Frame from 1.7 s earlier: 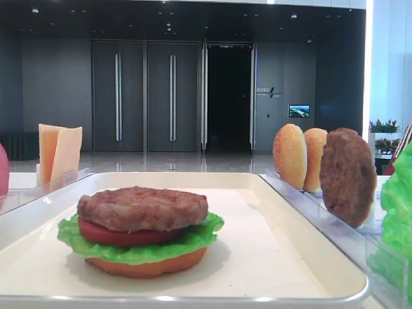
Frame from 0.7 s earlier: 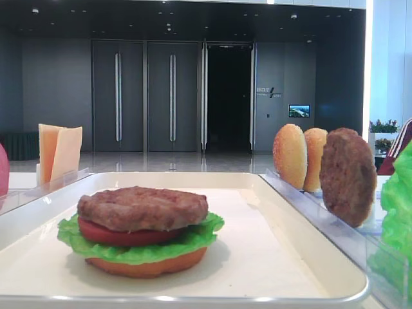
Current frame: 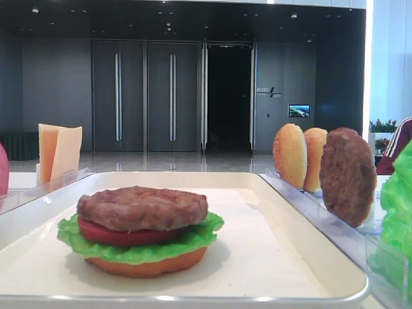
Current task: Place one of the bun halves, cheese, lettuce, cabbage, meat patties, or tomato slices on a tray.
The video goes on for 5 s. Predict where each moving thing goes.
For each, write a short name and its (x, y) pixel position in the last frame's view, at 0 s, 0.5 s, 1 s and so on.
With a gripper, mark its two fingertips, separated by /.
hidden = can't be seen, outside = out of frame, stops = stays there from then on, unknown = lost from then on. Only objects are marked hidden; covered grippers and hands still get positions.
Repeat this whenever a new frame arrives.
robot's left gripper: outside outside outside outside outside outside (1, 120)/(30, 120) (80, 117)/(109, 116) (78, 115)/(107, 115) (73, 113)/(103, 115) (73, 114)/(102, 116)

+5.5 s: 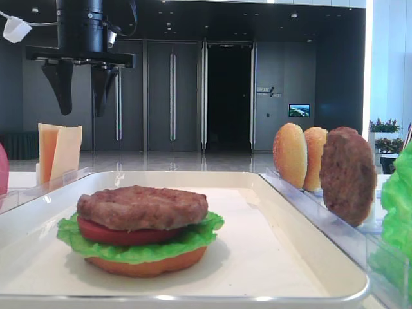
pale orange cheese slice: (66, 156) (66, 156) (66, 156) (66, 156) (68, 158) (77, 150) (107, 115) (140, 63) (157, 36) (156, 53) (150, 85)
robot's left gripper: (71, 118)/(101, 120) (70, 127)/(100, 130) (70, 135)/(99, 138) (69, 148)/(98, 152) (76, 155)/(91, 157) (83, 154)/(85, 155) (111, 104)/(113, 103) (142, 53)/(143, 52) (164, 16)/(165, 15) (171, 21)/(173, 18) (182, 32)/(184, 28)

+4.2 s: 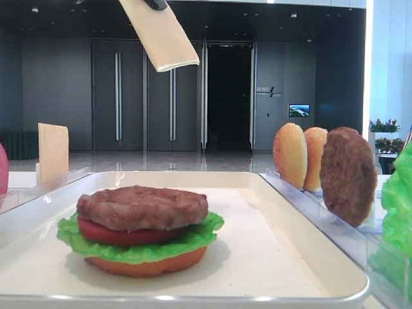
pale orange cheese slice: (160, 32) (154, 64) (148, 96) (142, 127) (141, 164) (139, 177) (138, 183) (139, 191) (139, 194) stops
robot's left gripper: (165, 16)/(167, 14) (182, 14)/(184, 11) (177, 46)/(178, 42) (162, 104)/(163, 101) (161, 145)/(163, 142) (157, 158)/(158, 156) (150, 168)/(156, 161) (119, 199)/(168, 151) (91, 149)/(138, 121) (8, 79)/(54, 63) outside

